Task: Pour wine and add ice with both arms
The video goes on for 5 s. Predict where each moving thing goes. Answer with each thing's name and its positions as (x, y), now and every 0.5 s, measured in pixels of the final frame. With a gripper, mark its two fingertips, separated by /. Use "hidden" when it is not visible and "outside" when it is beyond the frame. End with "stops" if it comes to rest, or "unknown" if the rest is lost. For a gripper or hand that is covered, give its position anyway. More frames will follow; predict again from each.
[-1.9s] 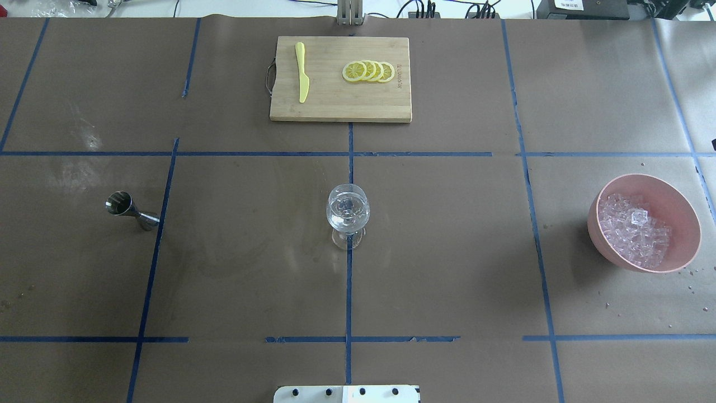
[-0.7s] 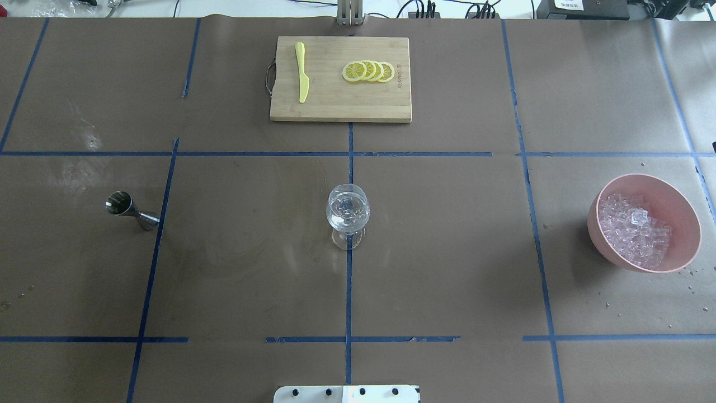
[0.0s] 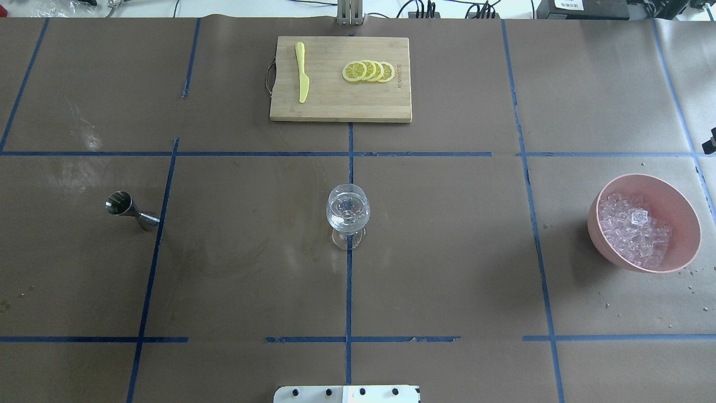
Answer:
robot's left gripper: outside (16, 158)/(48, 169) (54, 196)/(85, 205) (70, 212)/(103, 220) (73, 222)/(109, 230) (85, 234)/(124, 241) (108, 235)/(147, 241) (90, 211)/(131, 215) (101, 202)/(142, 206) (103, 201)/(144, 207) (113, 200)/(148, 205)
robot's right gripper: (701, 152)/outside (687, 152)/outside stops

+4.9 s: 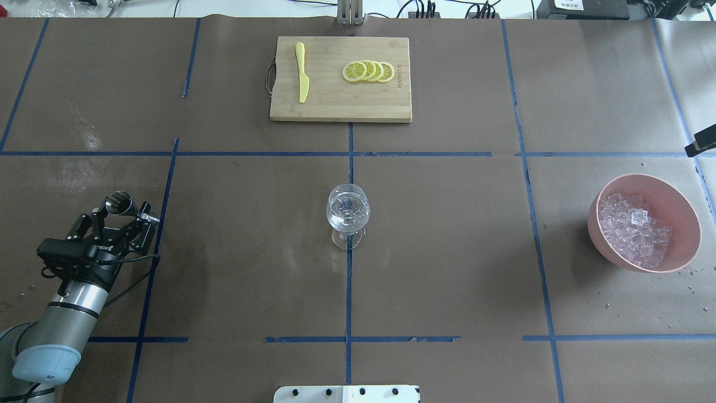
steel jigger: (131, 209) (131, 209) (131, 209) (137, 208) (146, 196) (180, 170) (222, 150) (263, 137) (282, 132) (294, 152) (306, 165)
robot's left gripper: (112, 200)/(147, 205) (122, 202)/(149, 206) (126, 204)/(148, 208) (136, 205)/(149, 208) (152, 194)/(162, 197) (184, 168)/(193, 172) (227, 151)/(237, 156) (264, 138)/(274, 143) (276, 131)/(286, 138) (286, 150)/(294, 158) (300, 159)/(307, 168)

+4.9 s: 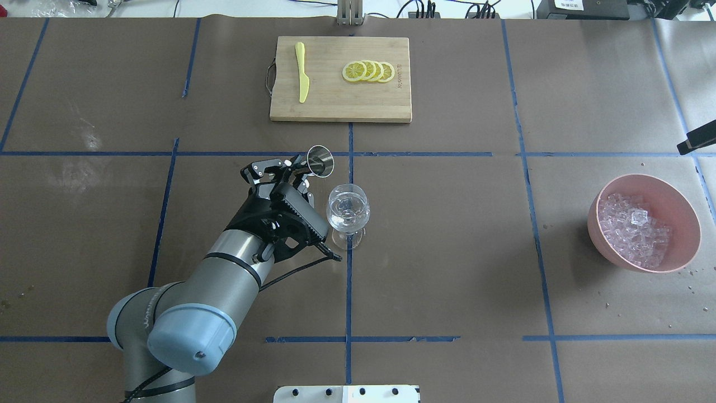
steel jigger: (304, 165) (319, 170) (317, 171) (314, 173) (310, 174) (311, 175) (308, 172) (279, 170) (217, 174) (155, 178) (106, 185)
robot's left gripper: (299, 159)/(306, 168) (313, 159)/(318, 168) (309, 157)/(312, 167) (308, 162)/(310, 171) (308, 163)/(308, 172) (308, 164)/(307, 173) (309, 158)/(309, 167) (287, 155)/(292, 164) (220, 167)/(229, 174) (153, 170)/(164, 176) (101, 179)/(113, 184)

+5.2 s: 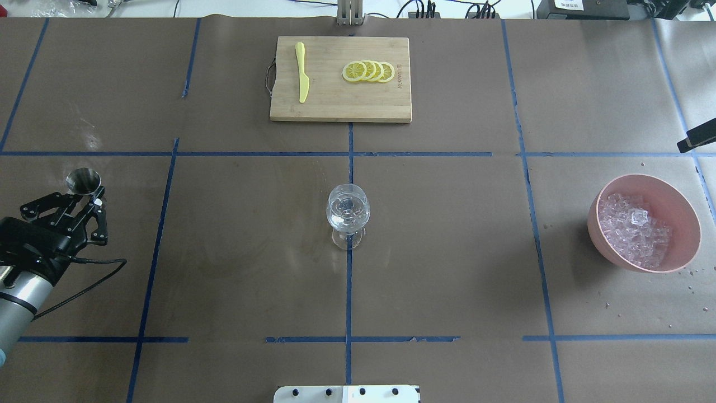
steel jigger: (87, 188) (78, 193) (74, 201) (78, 204) (81, 205) (78, 205) (75, 205) (75, 206) (79, 210) (83, 213) (84, 215)
robot's left gripper: (92, 184)/(103, 188) (85, 191)/(96, 194) (82, 200)/(92, 202) (89, 204)/(98, 205) (89, 202)/(99, 203) (82, 201)/(92, 201) (81, 202)/(90, 203) (83, 204)/(92, 205) (88, 208)/(98, 209) stops

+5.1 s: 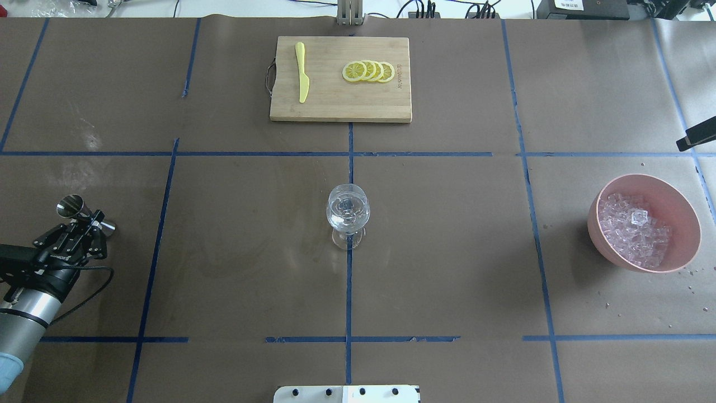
robot's left gripper: (92, 212)/(101, 213) (88, 212)/(105, 214) (80, 214)/(113, 219) (65, 228)/(104, 240) (34, 258)/(70, 278) outside/(23, 301) outside outside outside stops
robot's right gripper: (677, 148)/(715, 142) (677, 148)/(715, 142) (677, 148)/(715, 142) (673, 149)/(711, 143) (649, 153)/(688, 150) (637, 184)/(676, 181) (623, 209)/(665, 209) (629, 216)/(674, 218) (618, 219)/(660, 223) (623, 222)/(650, 225) (630, 212)/(641, 213)

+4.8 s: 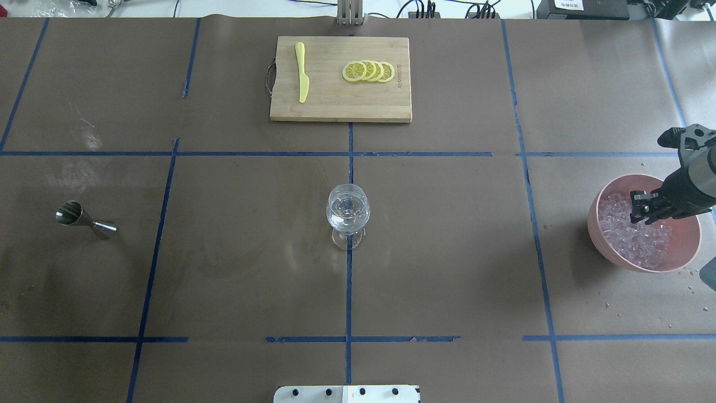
clear ice cube: (638, 217) (626, 193) (568, 177) (460, 189) (387, 200) (341, 208) (345, 210) stops
robot's right gripper: (630, 220)/(641, 220) (622, 196)/(633, 197) (557, 175)/(568, 178) (450, 186)/(461, 191) (369, 212)/(381, 217) (338, 207)/(349, 212) (334, 201)/(346, 207) (325, 189)/(366, 209) (399, 165)/(448, 185) (521, 137)/(572, 144) (603, 119)/(651, 117)

